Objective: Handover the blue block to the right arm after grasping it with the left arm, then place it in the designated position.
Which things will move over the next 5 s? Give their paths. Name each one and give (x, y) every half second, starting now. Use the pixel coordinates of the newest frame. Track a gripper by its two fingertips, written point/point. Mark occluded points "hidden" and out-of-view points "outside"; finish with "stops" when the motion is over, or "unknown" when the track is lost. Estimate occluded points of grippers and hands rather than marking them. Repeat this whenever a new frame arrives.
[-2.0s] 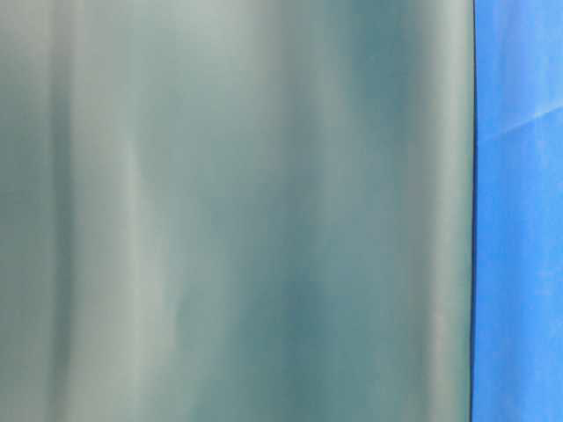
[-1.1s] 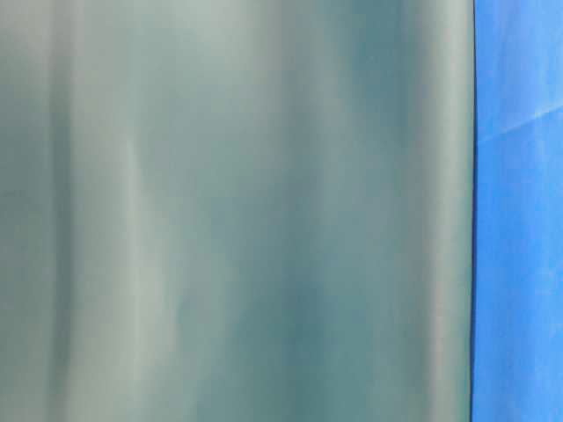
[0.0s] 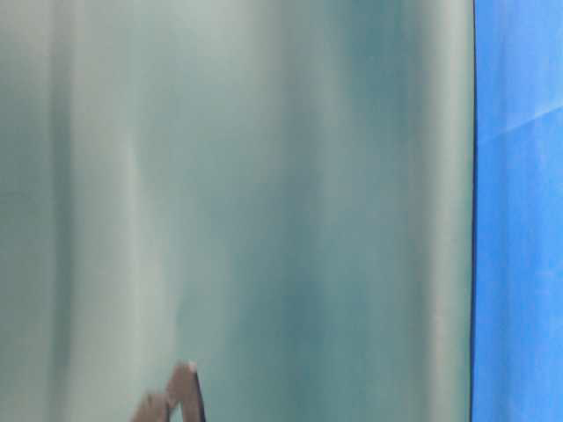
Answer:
left gripper: (159, 394)/(188, 364) (178, 167)/(204, 177) (199, 102)/(224, 124) (296, 69)/(304, 100) (340, 89)/(336, 95) (339, 88)/(333, 98) (357, 89)/(347, 100) (375, 90)/(362, 101) (395, 92)/(378, 102) (546, 119)/(525, 131) (561, 127)/(561, 138)

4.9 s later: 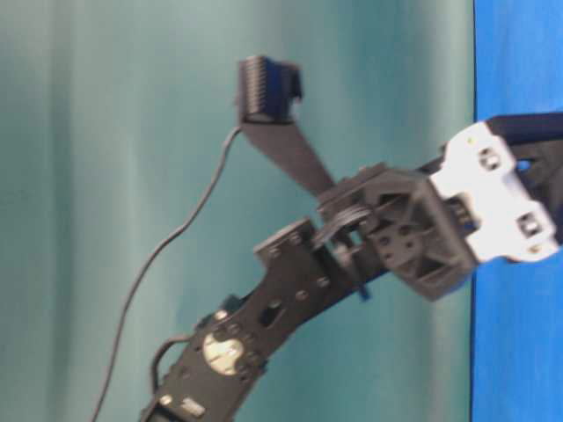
blue block: hidden hidden hidden hidden hidden (387, 144) (256, 139) (227, 142) (199, 145) (186, 147) (184, 152)
left gripper: (561, 128)/(561, 140) (561, 121)/(561, 132) (561, 125)/(561, 136) (561, 130)/(561, 139) (525, 139)/(518, 147) (406, 144)/(389, 159) (271, 138)/(255, 165) (240, 141)/(229, 171) (210, 144)/(202, 177) (197, 145)/(191, 180) (194, 149)/(189, 185)

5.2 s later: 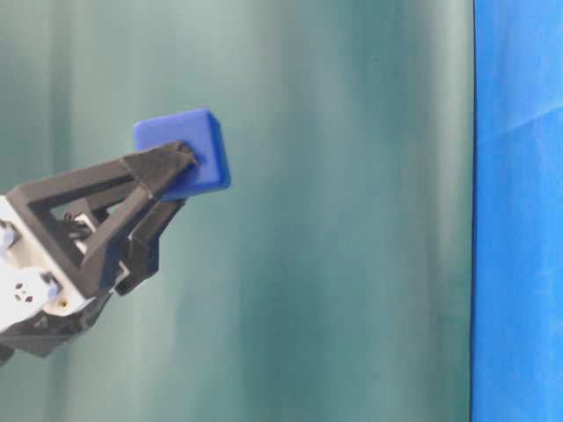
blue block: (182, 155) (124, 222) (131, 261) (135, 272) stops
left gripper: (192, 152)/(187, 187) (125, 220)/(142, 251) (131, 257)/(152, 285) (135, 267)/(157, 295) stops

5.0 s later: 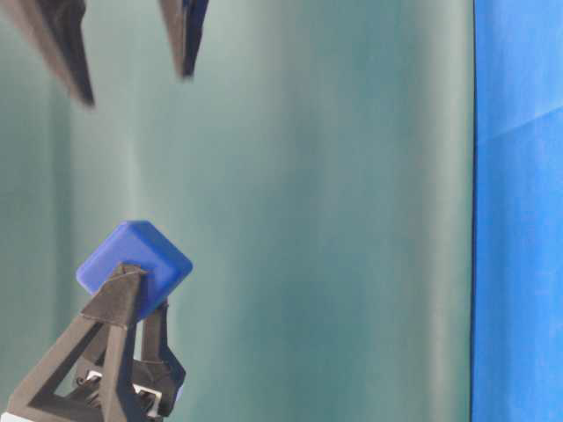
blue block: (135, 272) (135, 272) (133, 271) (132, 270) (134, 270) (128, 249) (112, 192) (95, 136) (88, 112) (104, 103) (114, 86)
left gripper: (135, 267)/(157, 295) (135, 267)/(157, 295) (136, 267)/(158, 294) (137, 266)/(159, 293) (132, 268)/(160, 293) (119, 271)/(157, 289) (108, 275)/(149, 280) (98, 278)/(141, 270) (93, 280)/(137, 266) stops
right gripper: (90, 105)/(186, 76) (85, 241)/(187, 215) (92, 282)/(191, 260) (99, 316)/(194, 299) (101, 316)/(194, 299) (98, 296)/(187, 278) (86, 243)/(167, 224) (75, 189)/(147, 169) (71, 166)/(138, 146) (102, 157)/(122, 137) (131, 139)/(121, 124)

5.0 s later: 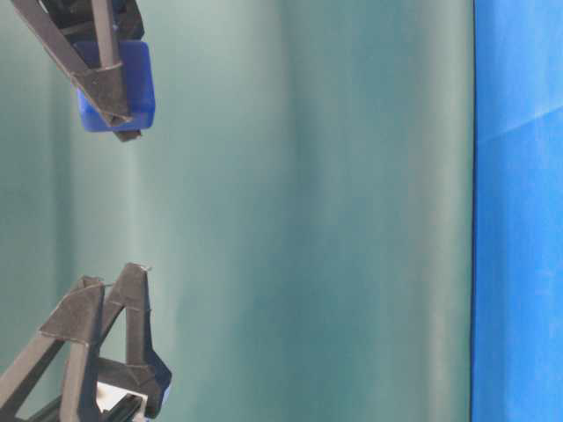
blue block: (114, 86) (114, 85) (114, 84) (118, 84) (162, 60) (222, 19) (263, 6) (293, 12) (311, 16) hidden hidden
right gripper: (131, 139)/(121, 124) (131, 138)/(121, 123) (131, 138)/(121, 123) (135, 137)/(126, 122) (184, 111)/(179, 94) (250, 64)/(251, 42) (290, 47)/(296, 23) (318, 54)/(329, 29) (374, 73)/(386, 48) (470, 108)/(475, 87) (561, 143)/(561, 125)

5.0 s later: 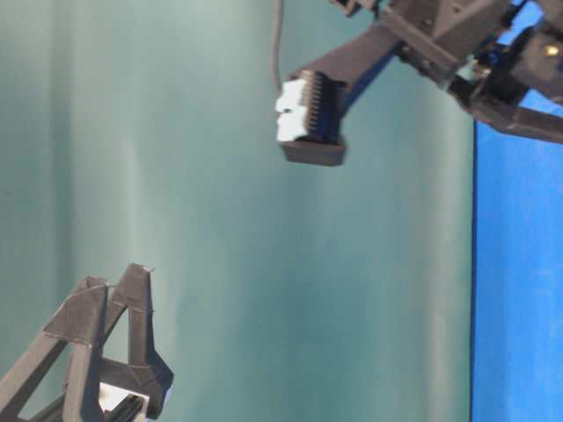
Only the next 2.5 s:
right gripper: (561, 143)/(561, 125) (561, 146)/(561, 128) (561, 151)/(561, 133) (561, 158)/(561, 137) stops

